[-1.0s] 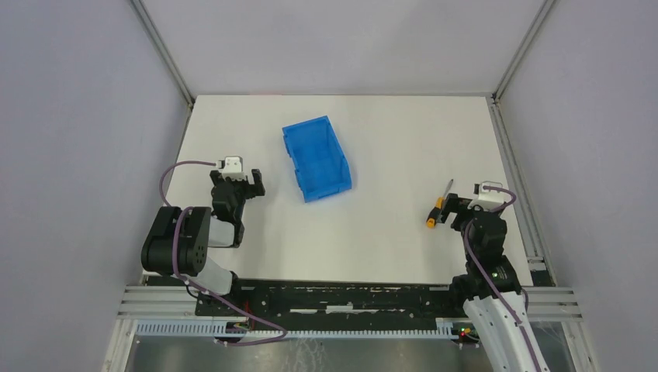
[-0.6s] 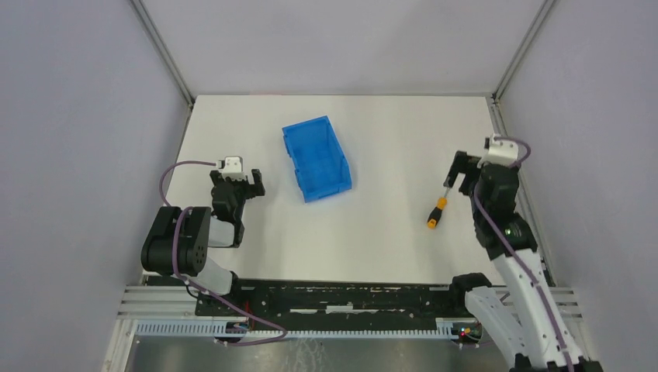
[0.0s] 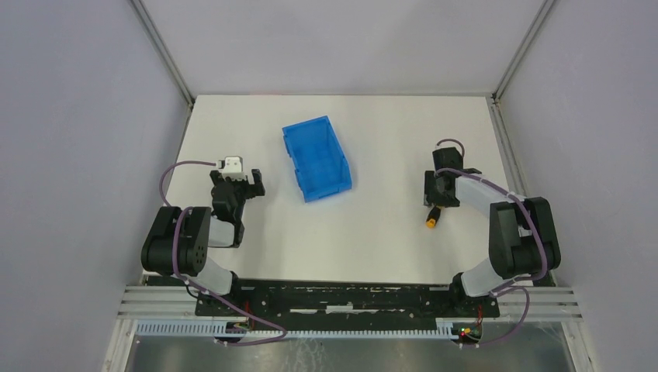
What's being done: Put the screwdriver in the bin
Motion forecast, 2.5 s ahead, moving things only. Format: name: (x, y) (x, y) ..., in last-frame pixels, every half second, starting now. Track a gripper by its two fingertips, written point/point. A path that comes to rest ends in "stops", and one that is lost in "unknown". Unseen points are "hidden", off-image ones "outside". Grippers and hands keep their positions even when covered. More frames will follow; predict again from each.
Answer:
screwdriver with orange and black handle: (440, 206) (436, 124) (367, 119) (315, 146) (316, 162) (317, 167)
right gripper: (428, 203)/(452, 206) (430, 126)/(442, 126) (362, 123)/(374, 122) (312, 153)/(322, 148) (316, 167)/(330, 161) (348, 160)/(366, 157)

